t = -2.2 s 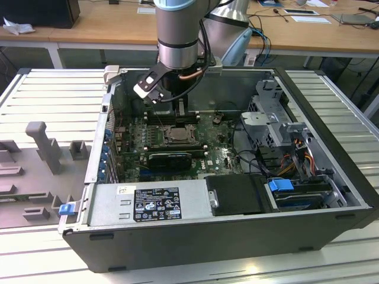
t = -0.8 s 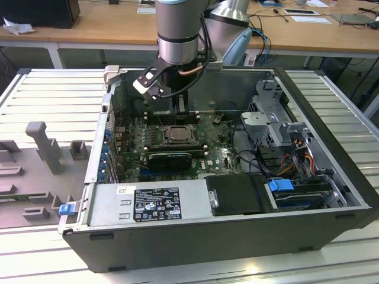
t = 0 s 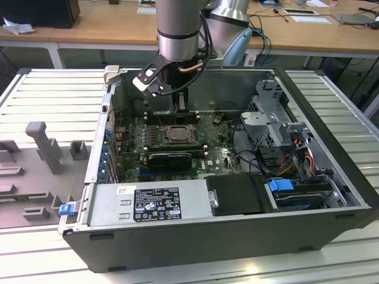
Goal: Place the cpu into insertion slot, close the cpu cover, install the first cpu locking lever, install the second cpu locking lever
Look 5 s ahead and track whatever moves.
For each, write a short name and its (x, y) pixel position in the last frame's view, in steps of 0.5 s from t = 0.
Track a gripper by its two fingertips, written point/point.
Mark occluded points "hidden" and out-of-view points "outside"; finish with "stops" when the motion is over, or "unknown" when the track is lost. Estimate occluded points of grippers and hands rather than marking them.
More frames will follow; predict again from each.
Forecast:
gripper: (180, 123)/(180, 123) (180, 121)/(180, 121) (180, 120)/(180, 120) (181, 118)/(181, 118) (181, 116)/(181, 116) (181, 113)/(181, 113) stops

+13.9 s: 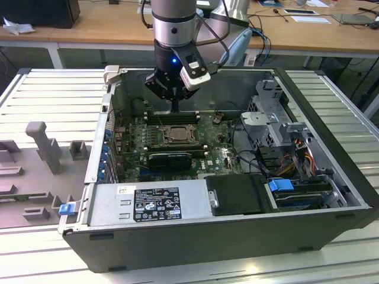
gripper: (174, 112)/(174, 112) (170, 112)/(169, 112) (167, 112)/(167, 112) (165, 112)/(165, 112) (163, 113)/(163, 113) (162, 114)/(162, 114) (160, 114)/(159, 114) (156, 115)/(156, 115) (155, 116)/(155, 116) stops

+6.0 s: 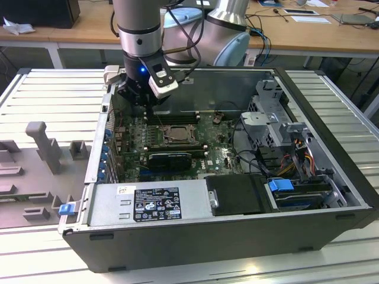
gripper: (150, 116)/(150, 116) (150, 116)/(149, 116) (149, 116)/(149, 116) (149, 115)/(148, 115) (149, 114)/(148, 114) (149, 112)/(148, 112) (153, 111)/(153, 111) (155, 111)/(155, 111) (157, 111)/(156, 111) stops

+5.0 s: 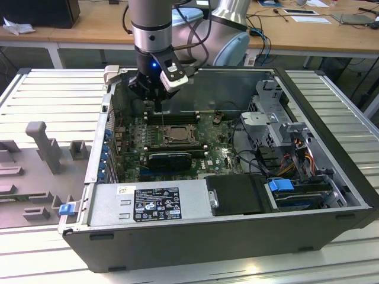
metal CPU locking lever: (162, 115) (166, 116) (170, 118) (174, 119) stops
gripper: (159, 111)/(159, 111) (160, 111)/(160, 111) (162, 111)/(162, 111) (163, 111)/(163, 111) (165, 111)/(165, 111) (167, 111)/(166, 111) (168, 111)/(167, 111) (169, 111)/(169, 111) stops

